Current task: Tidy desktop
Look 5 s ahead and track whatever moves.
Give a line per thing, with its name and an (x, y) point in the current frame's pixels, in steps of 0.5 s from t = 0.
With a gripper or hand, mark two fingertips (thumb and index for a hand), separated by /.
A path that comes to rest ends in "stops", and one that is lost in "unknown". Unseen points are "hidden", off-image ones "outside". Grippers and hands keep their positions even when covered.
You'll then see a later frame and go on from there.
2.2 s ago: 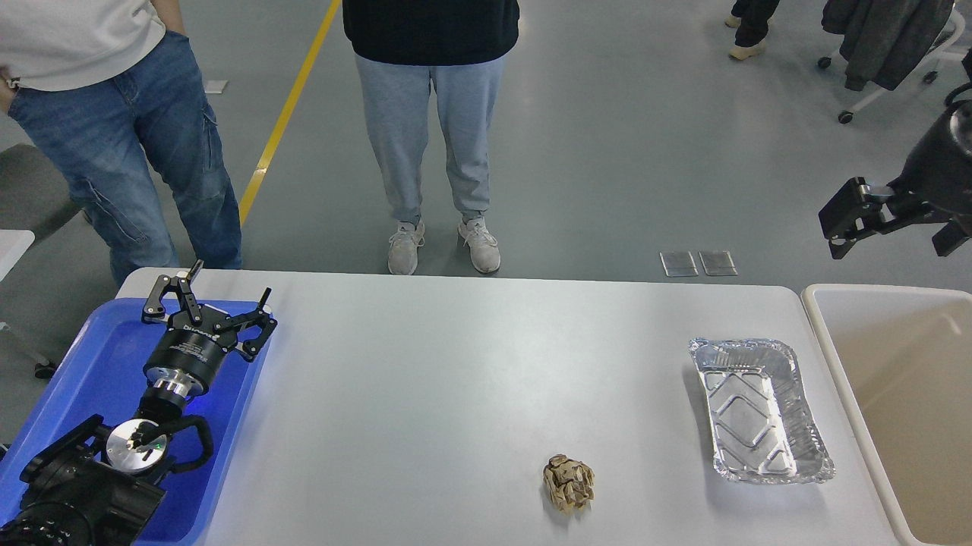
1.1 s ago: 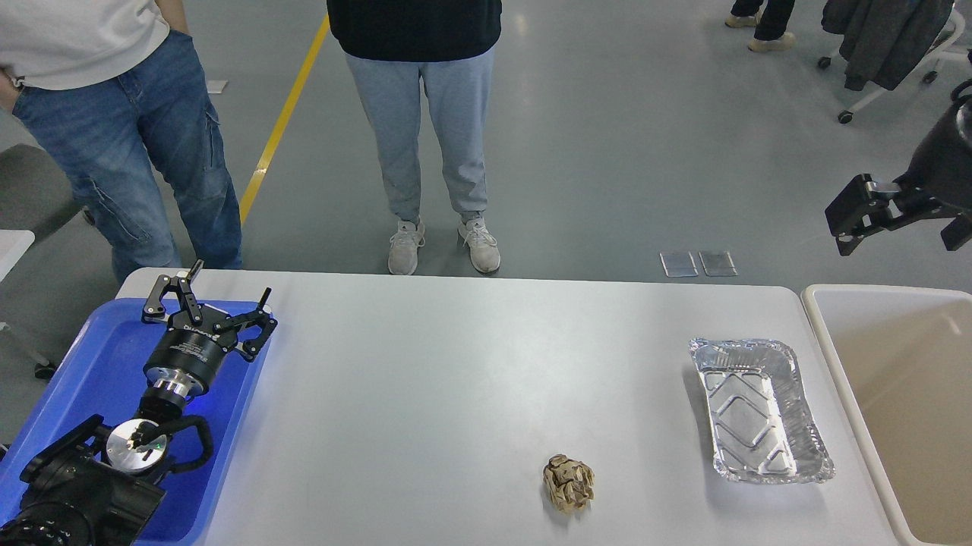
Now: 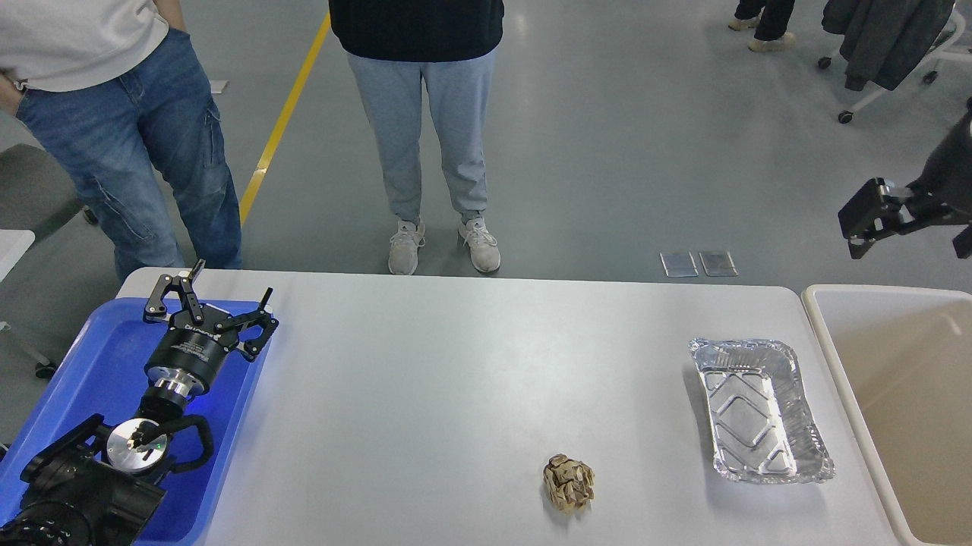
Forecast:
human hand on the left: outside outside outside outside outside outside (151, 166)/(163, 176) (165, 175)/(177, 184) (176, 190)/(188, 198) (179, 199)/(191, 207) (177, 183)/(188, 191)
robot's right gripper: (826, 242)/(918, 243) (786, 321)/(867, 326) (751, 347)/(824, 354) (731, 386)/(799, 394) (735, 373)/(801, 383) (741, 362)/(806, 372) (762, 378)/(827, 386) (766, 389)/(828, 402) (768, 398)/(829, 413) (775, 410)/(818, 421) (783, 414)/(800, 419)

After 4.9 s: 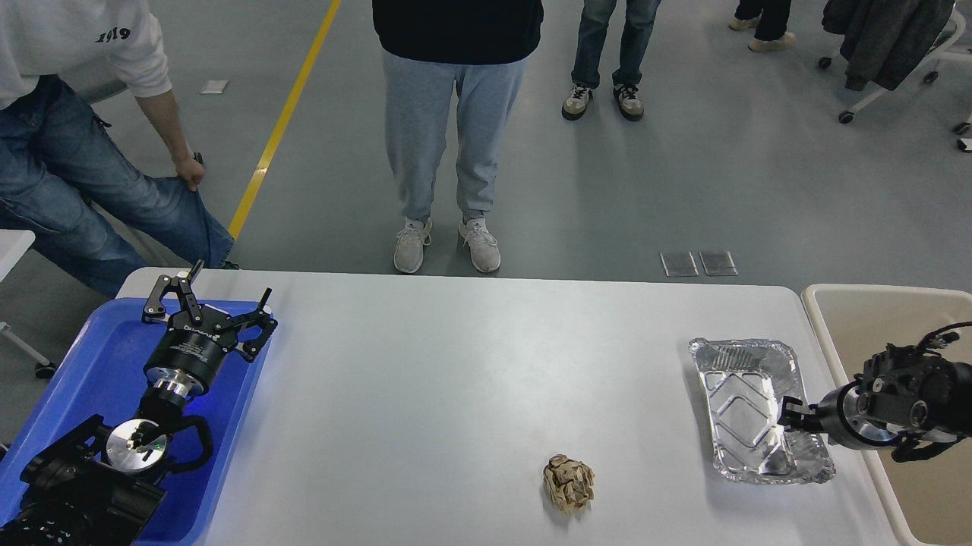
aluminum foil tray: (759, 411) (771, 404) (774, 382) (777, 361) (795, 317) (831, 275) (868, 232) (914, 219) (949, 243) (958, 281) (958, 334)
human hand on the left: (184, 182)/(194, 190) (162, 185)/(173, 194) outside outside outside outside outside outside outside outside outside
robot's right gripper: (780, 412)/(806, 420) (791, 421)/(791, 421) (801, 422)/(801, 422) (791, 384)/(791, 384) (798, 330)/(798, 330) (834, 256)/(834, 256) (868, 244)/(868, 244) (912, 252)/(912, 252) outside outside outside

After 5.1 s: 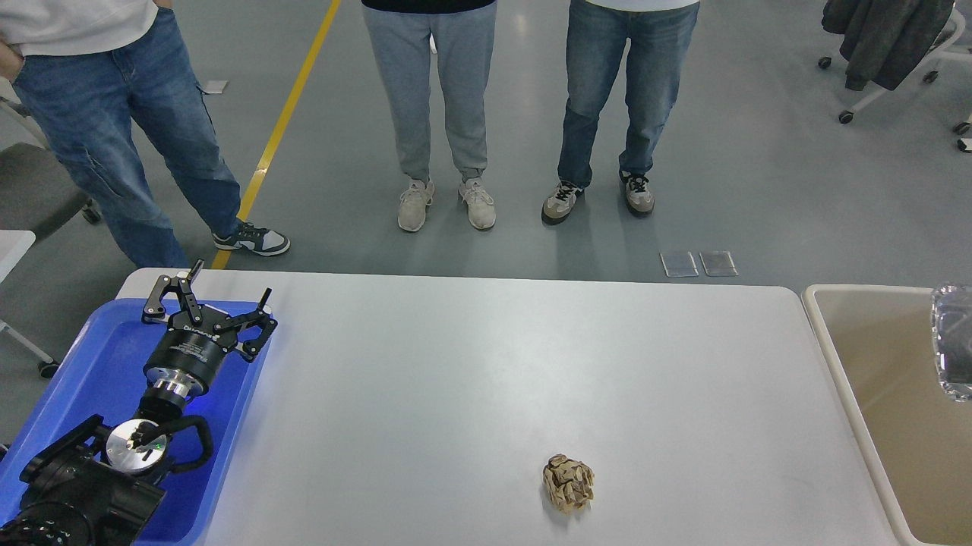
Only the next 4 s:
aluminum foil tray: (958, 341) (949, 370) (937, 396) hidden hidden hidden hidden hidden hidden
robot's right gripper: outside outside outside outside outside (840, 280)/(899, 311) (766, 282)/(840, 293) (737, 255)/(820, 261) (731, 244)/(816, 249)

